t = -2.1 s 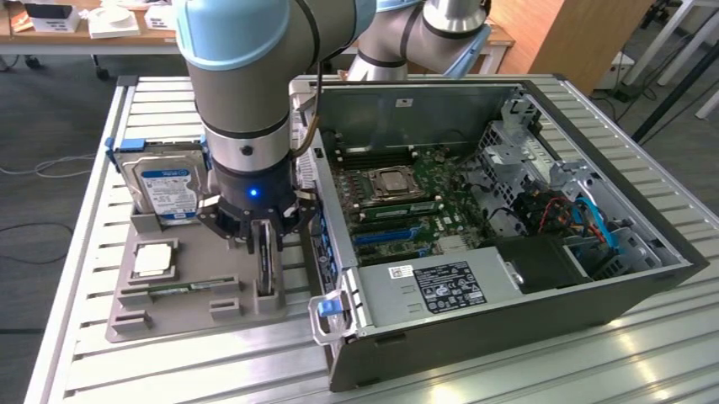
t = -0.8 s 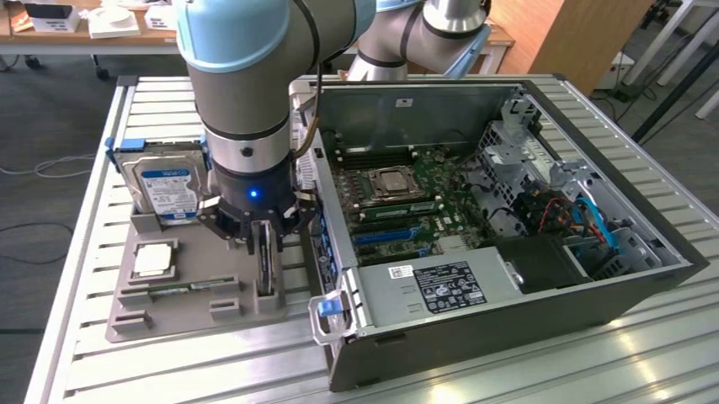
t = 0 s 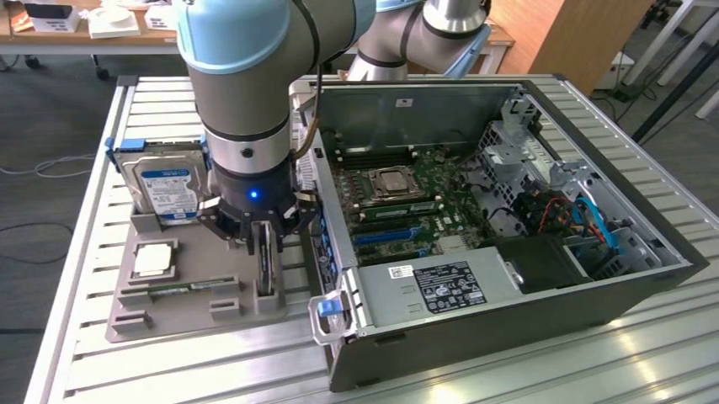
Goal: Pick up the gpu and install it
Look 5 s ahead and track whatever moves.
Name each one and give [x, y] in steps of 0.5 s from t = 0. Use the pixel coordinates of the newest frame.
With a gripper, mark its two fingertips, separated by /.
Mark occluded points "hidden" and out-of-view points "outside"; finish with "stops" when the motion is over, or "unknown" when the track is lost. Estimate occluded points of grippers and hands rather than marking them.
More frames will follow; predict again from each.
graphics card: [264, 251] [265, 251] [265, 251] [266, 251] [266, 251] [266, 251] [266, 251] [266, 251] [265, 246] [265, 240] [264, 235]
gripper: [279, 248]/[253, 250] [279, 248]/[253, 250] [279, 248]/[253, 250] [277, 248]/[255, 250] [273, 249]/[260, 250] [273, 249]/[260, 250] [273, 249]/[260, 250] [273, 249]/[260, 250] [273, 246]/[259, 247] [273, 241]/[259, 242] [272, 233]/[258, 235]

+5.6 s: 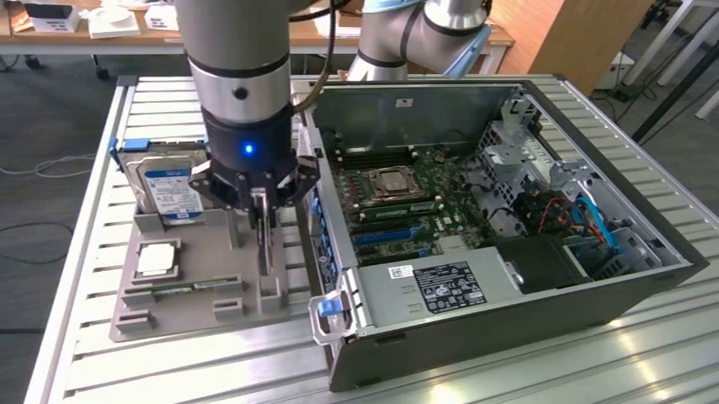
graphics card: [263, 228] [262, 215] [261, 202] [259, 189] [258, 173] [257, 157] [255, 139] [253, 121] stops
gripper: [271, 222]/[256, 223] [270, 210]/[255, 211] [269, 197]/[253, 198] [268, 183]/[252, 184] [267, 168]/[250, 169] [266, 151]/[248, 152] [265, 134]/[246, 134] [263, 116]/[244, 116] stops

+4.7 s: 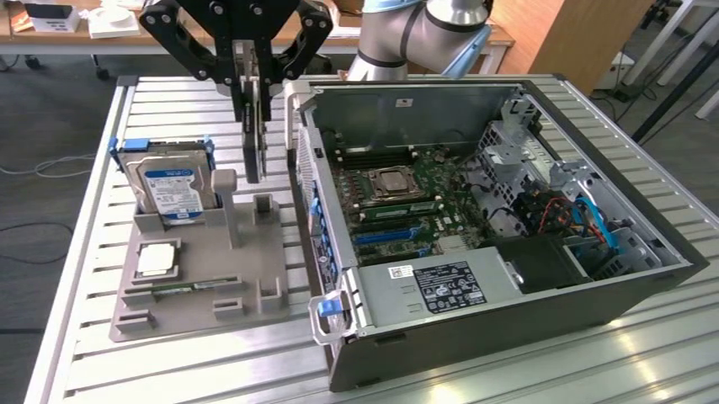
graphics card: [253, 119] [261, 119] [271, 119] [286, 118] [303, 117] [321, 116] [338, 115] [354, 114] [370, 113] [386, 113] [402, 112]
gripper: [263, 115]/[243, 115] [269, 114]/[249, 115] [282, 114]/[262, 114] [296, 113]/[277, 114] [312, 113]/[293, 113] [329, 112]/[311, 112] [345, 111]/[327, 111] [359, 111]/[341, 111] [374, 110]/[357, 110] [391, 109]/[374, 110] [406, 109]/[389, 109]

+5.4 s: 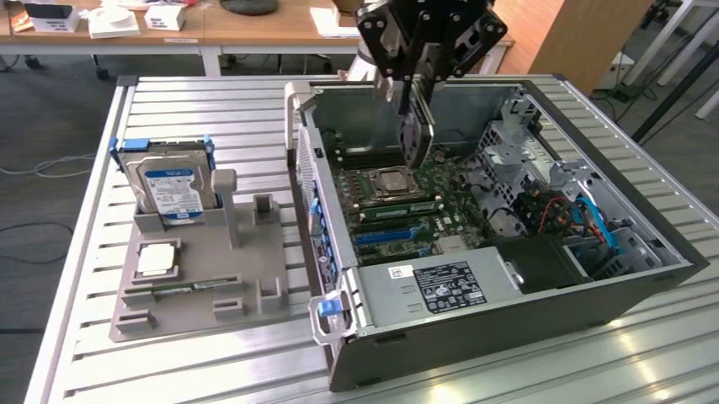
graphics card: [415, 111] [429, 110] [441, 110] [451, 109] [460, 109] [470, 108] [478, 108] [482, 107] stops
gripper: [417, 108]/[401, 108] [431, 107]/[415, 108] [444, 107]/[429, 107] [457, 106]/[442, 106] [469, 106]/[454, 106] [478, 105]/[464, 105] [487, 105]/[472, 105] [493, 104]/[479, 105] stops

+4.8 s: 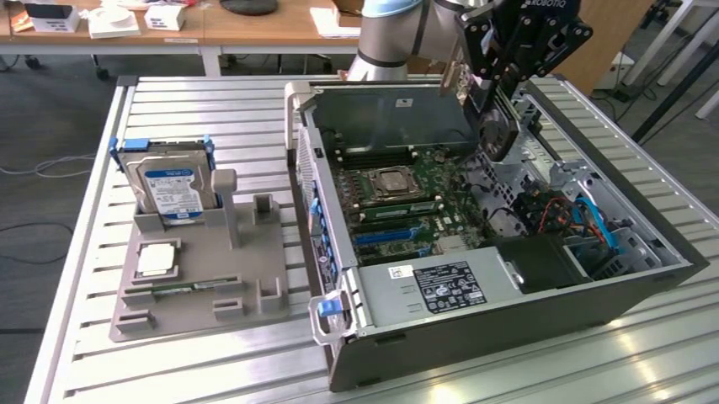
graphics card: [486, 107] [486, 107] [485, 106] [484, 106] [482, 105] [480, 104] [477, 104] [474, 103] [472, 103] stops

